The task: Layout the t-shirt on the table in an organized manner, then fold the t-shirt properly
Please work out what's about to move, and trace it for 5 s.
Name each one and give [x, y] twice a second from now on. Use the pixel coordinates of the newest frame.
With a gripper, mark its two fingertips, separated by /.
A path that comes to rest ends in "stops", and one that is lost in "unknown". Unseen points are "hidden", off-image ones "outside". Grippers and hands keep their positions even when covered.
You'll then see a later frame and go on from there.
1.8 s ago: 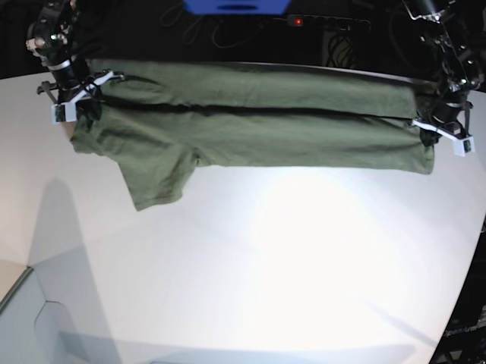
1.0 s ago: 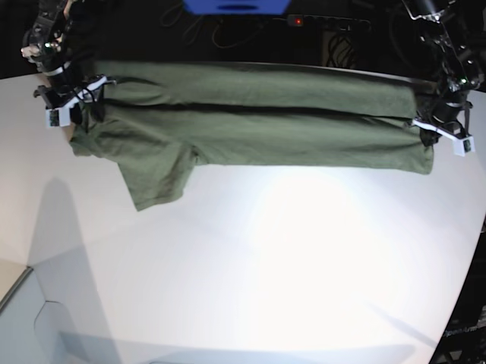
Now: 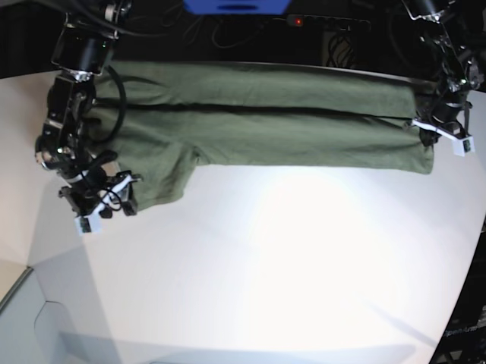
robot's left gripper: [425, 146]/[424, 146] [425, 147]/[424, 147] [426, 150]/[425, 150] [426, 150]/[425, 150] [426, 150]/[425, 151] [423, 155]/[422, 155] [423, 155]/[422, 155] [423, 155]/[422, 155] [424, 153]/[423, 154] [424, 153]/[423, 153] [448, 150]/[433, 156]
robot's right gripper: [133, 213]/[111, 216] [162, 203]/[142, 206] [149, 212]/[129, 217] [150, 206]/[130, 209] [144, 199]/[138, 200] [136, 197]/[135, 197] [104, 178]/[103, 178] [92, 134]/[91, 134] [96, 119]/[95, 119] [107, 106]/[106, 106] [106, 105]/[105, 105]

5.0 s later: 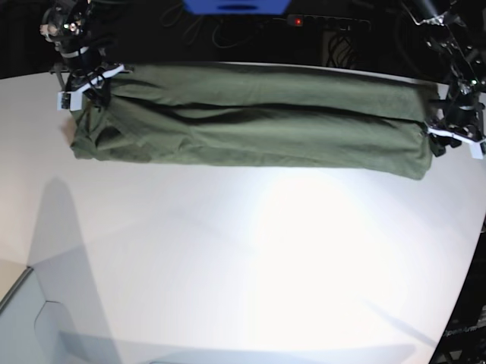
green t-shirt: [250, 118] [250, 118] [250, 118] [250, 118] [250, 118] [256, 120] [261, 123] [258, 133] [251, 145] [249, 145] [241, 146]
robot's left gripper: [448, 150]/[433, 156] [443, 144]/[429, 150] [429, 142]/[413, 147] [434, 141]/[409, 149] [435, 140]/[411, 148] [428, 144]/[417, 148] [428, 145]/[426, 146] [438, 188]/[435, 189] [336, 182]/[333, 181] [269, 193]/[265, 192] [265, 174]/[262, 173]
robot's right gripper: [106, 105]/[105, 105] [106, 105]/[105, 105] [106, 105]/[105, 105] [106, 106]/[105, 106] [106, 106]/[105, 106] [107, 106]/[106, 106] [109, 107]/[108, 107] [146, 129]/[145, 129] [162, 140]/[161, 140] stops

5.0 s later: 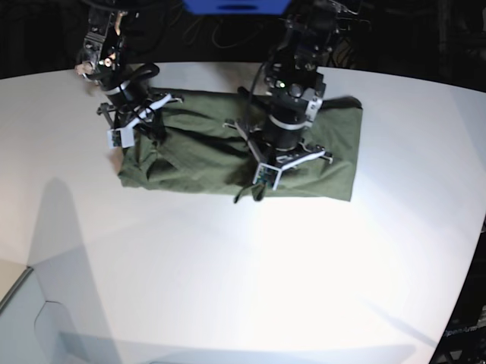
robot's left gripper: [265, 174]/[262, 173] [248, 169]/[245, 167] [230, 178]/[215, 169] [299, 166]/[299, 166] [254, 144]/[253, 144] [349, 165]/[349, 165] [353, 159]/[353, 159] [352, 158]/[352, 158] [351, 158]/[351, 158] [351, 158]/[351, 158] [383, 186]/[383, 186]
robot's right gripper: [162, 140]/[161, 140] [162, 140]/[161, 140] [162, 140]/[161, 140] [161, 139]/[160, 139] [159, 140]/[158, 140] [154, 153]/[124, 159] [124, 161]/[96, 160] [151, 153]/[123, 154] [164, 149]/[137, 153] [156, 149]/[153, 150] [148, 164]/[144, 165]

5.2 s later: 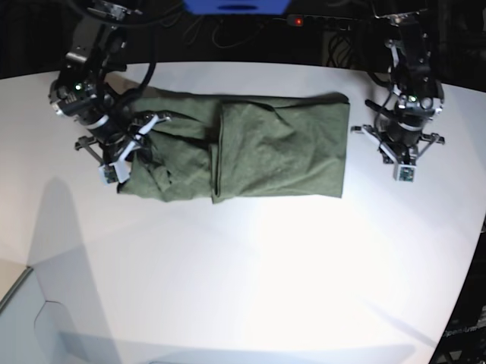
green t-shirt: [235, 145] [251, 147] [284, 150] [288, 151] [291, 152] [294, 148] [295, 148] [296, 147] [297, 144] stops
robot's left gripper: [385, 164]/[385, 164] [354, 154]/[353, 154] [349, 153]/[349, 153] [348, 152]/[348, 152] [347, 154]/[346, 154] [348, 154]/[347, 154] [387, 158]/[387, 158] [397, 156]/[397, 156] [412, 147]/[411, 147] [405, 157]/[388, 155] [384, 166]/[351, 161]
robot's right gripper: [149, 162]/[145, 163] [186, 164]/[182, 166] [268, 172]/[265, 175] [307, 169]/[304, 172] [319, 170]/[316, 173] [351, 165]/[338, 190] [254, 185]/[254, 185] [309, 129]/[308, 130] [293, 150]/[293, 151] [265, 150]/[264, 151] [261, 148]/[261, 148]

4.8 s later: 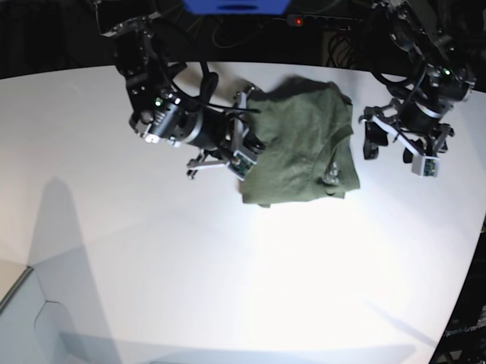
green t-shirt: [298, 143] [298, 143] [300, 145] [309, 156] [314, 163] [314, 164] [315, 165] [315, 164] [314, 165] [301, 164] [286, 162]
robot's left gripper: [401, 161]/[366, 157] [367, 173]/[335, 168] [349, 183]/[342, 182] [353, 215]/[351, 215] [340, 224]/[339, 224] [352, 224]/[350, 224] [373, 242]/[339, 238] [375, 192]/[343, 188] [364, 183]/[334, 182] [332, 183]/[320, 181] [311, 190]/[305, 186]
robot's right gripper: [261, 150]/[261, 150] [261, 144]/[261, 145] [261, 144]/[261, 145] [256, 143]/[256, 144] [256, 144]/[256, 145] [250, 143]/[249, 144] [250, 143]/[249, 143] [250, 142]/[250, 143] [250, 142]/[250, 143] [250, 142]/[250, 143] [221, 150]/[221, 151]

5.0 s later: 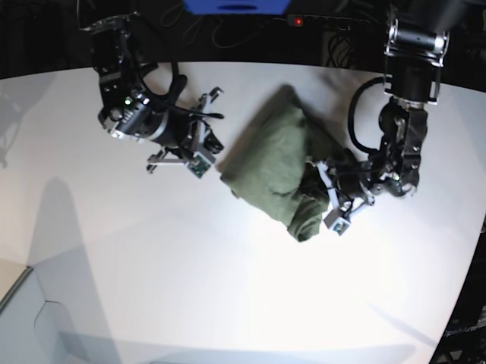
green t-shirt: [286, 162] [256, 165] [233, 168] [238, 173] stops
robot's left gripper: [311, 190]/[305, 186] [246, 201]/[244, 193] [228, 204]/[227, 196] [238, 213]/[233, 191] [243, 255]/[234, 230] [384, 249]/[363, 235] [443, 205]/[420, 195] [440, 192]/[417, 181] [436, 171]/[413, 159] [418, 126]/[418, 126] [395, 57]/[395, 57]
robot's right gripper: [221, 150]/[221, 151] [136, 166]/[136, 166] [116, 153]/[116, 153] [122, 153]/[121, 154] [126, 157]/[125, 157] [204, 186]/[204, 186] [242, 138]/[241, 138] [221, 161]/[221, 161] [195, 155]/[194, 155] [115, 100]/[114, 101] [106, 47]/[106, 47]

